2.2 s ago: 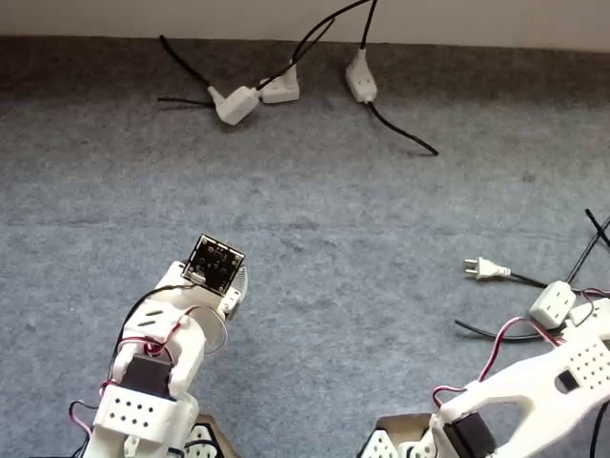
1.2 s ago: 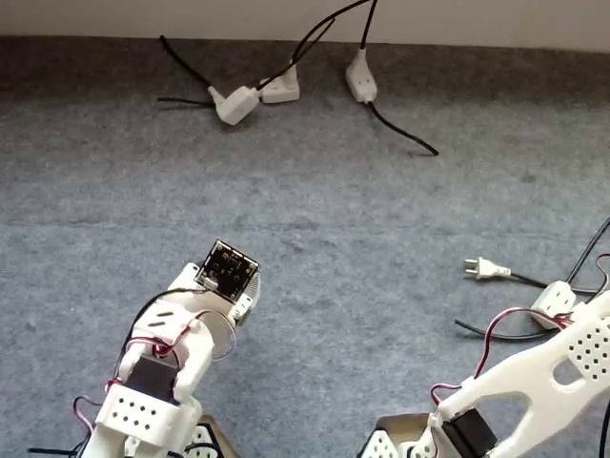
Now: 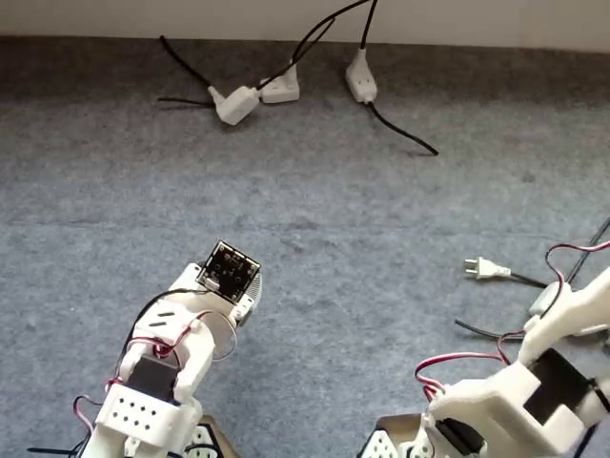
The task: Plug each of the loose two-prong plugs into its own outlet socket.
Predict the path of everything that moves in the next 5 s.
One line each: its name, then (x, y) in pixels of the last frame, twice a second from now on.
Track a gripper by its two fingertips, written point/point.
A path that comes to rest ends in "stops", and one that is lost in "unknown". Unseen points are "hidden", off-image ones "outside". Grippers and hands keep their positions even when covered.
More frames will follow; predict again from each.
white outlet socket with black cord: (553, 304) (553, 304) (553, 303) (547, 302) (543, 301) (537, 298) (536, 298) (536, 298) (532, 297) (518, 292) (518, 292)
right gripper: outside (583, 320)/(606, 334) (581, 320)/(605, 334) (579, 320)/(603, 334) (576, 317)/(600, 331) (560, 305)/(589, 322) (563, 308)/(590, 323) (566, 311)/(592, 325) (567, 304)/(592, 317) (547, 264)/(573, 275) (473, 237)/(499, 245)

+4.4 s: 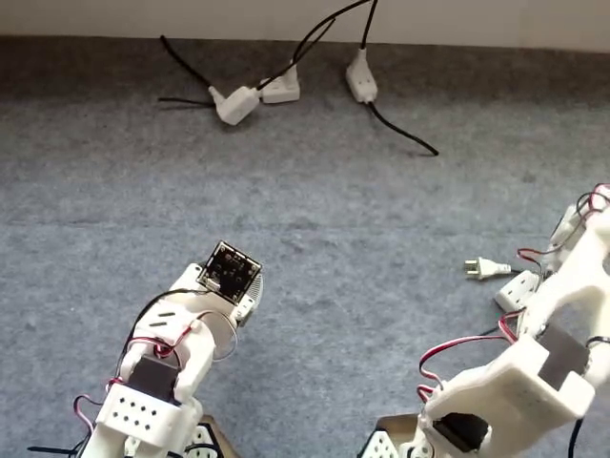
white outlet socket with black cord: hidden hidden hidden (349, 191) (314, 189) (305, 188) stops
right gripper: (562, 269)/(588, 281) (488, 242)/(514, 251) (413, 215)/(440, 220) (335, 194)/(363, 196) (342, 164)/(381, 164) (479, 186)/(524, 194) (517, 258)/(558, 272) (494, 258)/(536, 269) (472, 258)/(514, 267) (591, 272)/(608, 294) outside

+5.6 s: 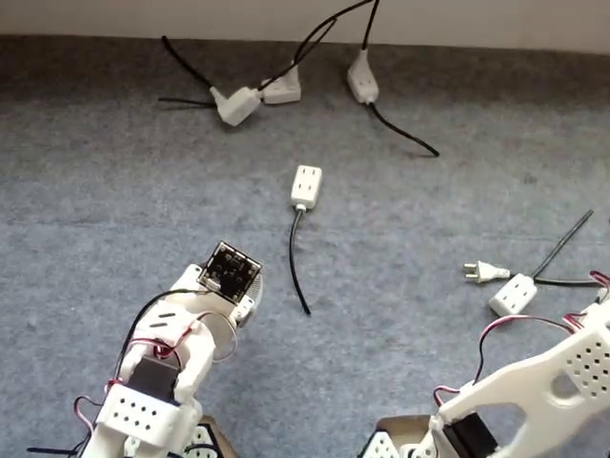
white two-prong plug with black cord: hidden hidden hidden (274, 189) (194, 253) (202, 251) stops
left gripper: (247, 272)/(255, 276) (247, 272)/(255, 276) (243, 267)/(253, 271) (57, 274)/(67, 269) outside outside (108, 262)/(126, 262) (181, 243)/(218, 244) (215, 246)/(248, 248) (201, 261)/(234, 263) (187, 262)/(220, 268)
right gripper: outside outside (514, 209)/(530, 215) (265, 181)/(280, 176) (185, 247)/(197, 239) (236, 182)/(268, 172) (349, 140)/(398, 139) (437, 199)/(489, 205) (417, 246)/(463, 254) (417, 246)/(458, 257) (417, 246)/(457, 258)

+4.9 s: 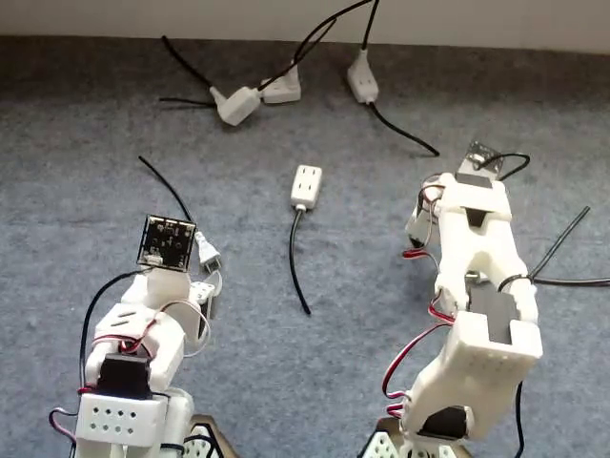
white two-prong plug with black cord: (206, 250) (206, 250) (206, 250) (206, 250) (206, 250) (206, 250) (206, 250) (206, 250) (206, 250) (204, 251) (191, 253)
left gripper: (186, 268)/(218, 272) (192, 237)/(228, 251) (193, 241)/(238, 245) (194, 239)/(241, 237) (186, 243)/(230, 239) (189, 241)/(234, 238) (193, 242)/(239, 241) (187, 247)/(230, 248) (191, 247)/(233, 247) (202, 257)/(247, 256) (185, 268)/(230, 263)

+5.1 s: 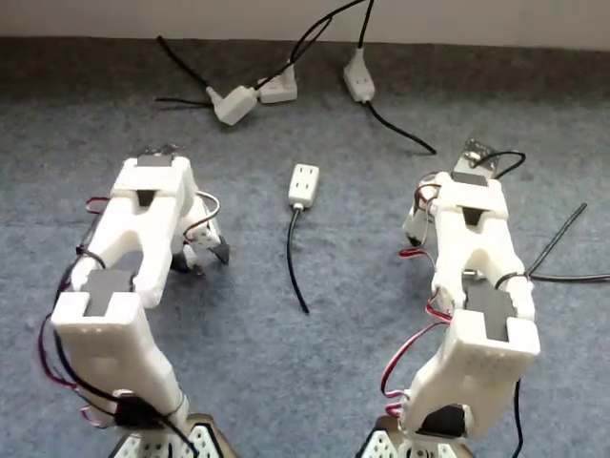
white two-prong plug with black cord: (189, 254) (184, 250) (180, 247) (180, 248) (179, 249) (178, 249) (169, 251) stops
left gripper: (182, 270)/(227, 264) (176, 266)/(212, 263) (171, 262)/(201, 261) (171, 262)/(204, 260) (171, 262)/(208, 259) (169, 262)/(206, 259) (162, 266)/(183, 267) (161, 267)/(178, 269) stops

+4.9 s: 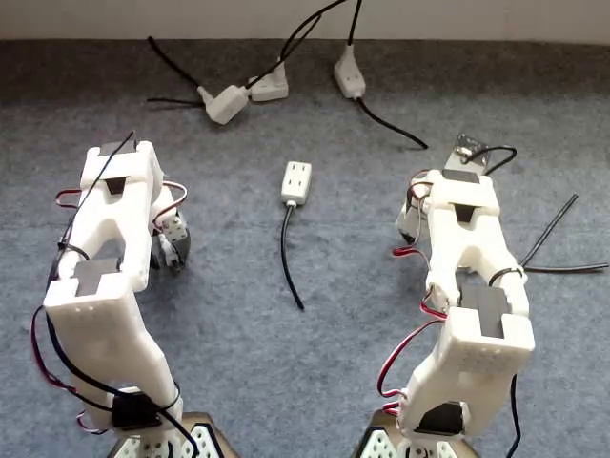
white two-prong plug with black cord: (169, 251) (171, 253) (164, 255) hidden hidden hidden hidden (227, 156) (234, 160) (252, 174) (270, 191)
left gripper: (157, 268)/(180, 267) (154, 261)/(182, 257) (152, 258)/(171, 255) (155, 217)/(169, 214) (161, 148)/(175, 147) (173, 113)/(187, 112) (192, 130)/(208, 125) (212, 147)/(229, 138) (221, 153)/(238, 143) (241, 167)/(257, 158) (264, 185)/(278, 177)
right gripper: (409, 241)/(450, 251) (409, 241)/(450, 251) (409, 241)/(450, 251) (409, 241)/(450, 251) (409, 241)/(450, 251) (409, 241)/(450, 251) (409, 241)/(450, 250) (409, 241)/(450, 249) (366, 248)/(397, 251) (326, 252)/(353, 248) (315, 250)/(349, 243)

